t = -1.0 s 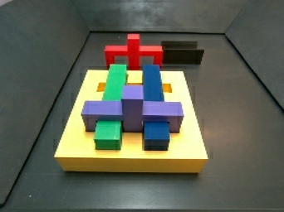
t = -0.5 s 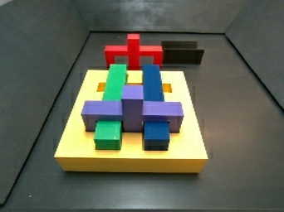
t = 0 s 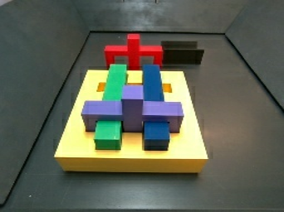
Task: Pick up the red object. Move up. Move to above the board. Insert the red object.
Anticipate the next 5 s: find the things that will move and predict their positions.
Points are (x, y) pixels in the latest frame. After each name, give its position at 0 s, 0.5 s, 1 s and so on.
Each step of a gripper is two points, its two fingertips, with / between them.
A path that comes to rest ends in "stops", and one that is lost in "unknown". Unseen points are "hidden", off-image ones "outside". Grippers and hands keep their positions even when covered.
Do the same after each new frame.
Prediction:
red three-pronged block: (134, 53) (134, 53) (134, 53) (134, 53) (134, 53) (134, 53) (133, 52) (134, 50) (135, 44) (136, 38) (135, 16)
robot gripper: (123, 2)/(156, 3) (122, 12)/(157, 13) (120, 23)/(154, 24) (119, 34)/(151, 36) (117, 46)/(149, 47) (117, 46)/(149, 47) (126, 45)/(141, 46) (127, 42)/(142, 43) (128, 37)/(143, 37) (129, 30)/(144, 31) outside

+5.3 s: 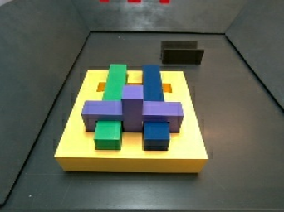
red three-pronged block: (134, 0) hidden (163, 1) (137, 7) (136, 21) (135, 35) (135, 46) (136, 51) (134, 58) (134, 62) (134, 65)
robot gripper: outside outside outside outside outside (123, 25)/(148, 26) (124, 37)/(147, 38) (125, 42)/(148, 43) (124, 50)/(146, 51) (124, 55)/(146, 56) (124, 58)/(146, 59)

